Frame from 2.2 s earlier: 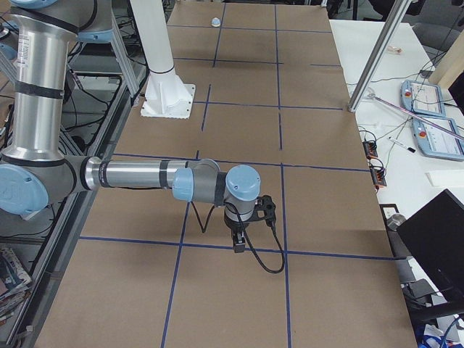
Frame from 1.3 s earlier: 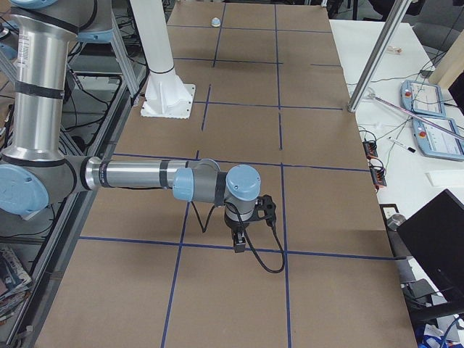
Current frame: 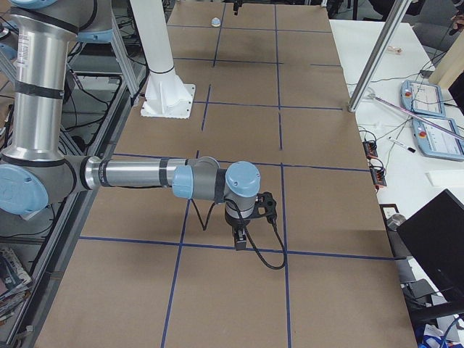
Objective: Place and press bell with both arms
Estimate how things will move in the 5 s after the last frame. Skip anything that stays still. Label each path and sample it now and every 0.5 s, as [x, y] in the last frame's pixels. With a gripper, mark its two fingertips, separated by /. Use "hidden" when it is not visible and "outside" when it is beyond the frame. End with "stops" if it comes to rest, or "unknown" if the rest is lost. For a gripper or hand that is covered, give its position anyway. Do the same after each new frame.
blue and white bell: [216, 22] [216, 22] [216, 22] [216, 22] [216, 22] [217, 23] [222, 22] [237, 23] [253, 29] [267, 36] [266, 64]
robot's left gripper: [238, 10]/[234, 18] [226, 14]/[222, 21] [220, 20]/[215, 25] [217, 22]/[212, 27] [216, 22]/[210, 27] [215, 24]/[211, 28] [221, 24]/[217, 27] [234, 20]/[231, 24] [250, 25]/[249, 28] [265, 37]/[265, 41] [262, 66]/[264, 71]

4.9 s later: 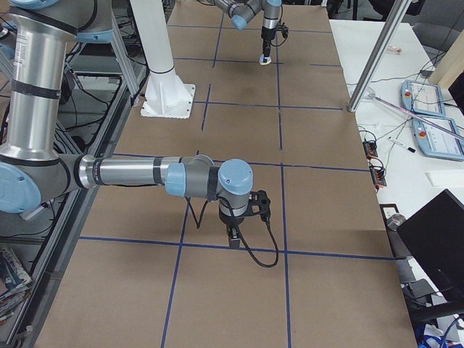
blue and white bell: [265, 60] [270, 80] [275, 99] [277, 101] stops
robot's left gripper: [262, 60]/[263, 65] [268, 86]/[270, 92] [272, 97]/[275, 104] [271, 95]/[275, 105] [275, 85]/[280, 94] [272, 62]/[273, 71] [272, 33]/[269, 41] [269, 9]/[265, 16] outside/[260, 3] outside/[249, 3] outside/[245, 3]
robot's right gripper: [229, 218]/[233, 243] [229, 218]/[233, 243] [229, 218]/[233, 243] [229, 218]/[233, 243] [231, 215]/[235, 240] [236, 205]/[241, 230] [253, 174]/[259, 195] [263, 122]/[268, 139] [263, 97]/[265, 111] [275, 84]/[275, 95] [281, 86]/[281, 89]

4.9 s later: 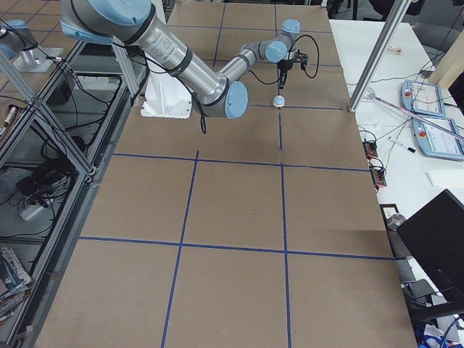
robot's left gripper: outside/[245, 3] outside/[245, 3] outside/[247, 4] outside/[247, 4] outside/[247, 4] outside/[247, 4] outside/[247, 4] outside/[249, 4] outside/[250, 5] [259, 2]/[258, 8] [255, 3]/[254, 9]
robot's right gripper: [281, 85]/[281, 90] [280, 89]/[280, 89] [277, 92]/[277, 92] [280, 95]/[280, 95] [278, 99]/[278, 99] [281, 91]/[281, 91] [285, 85]/[285, 88] [295, 95]/[296, 107] [288, 127]/[295, 142] [266, 166]/[275, 184] [241, 204]/[246, 227]

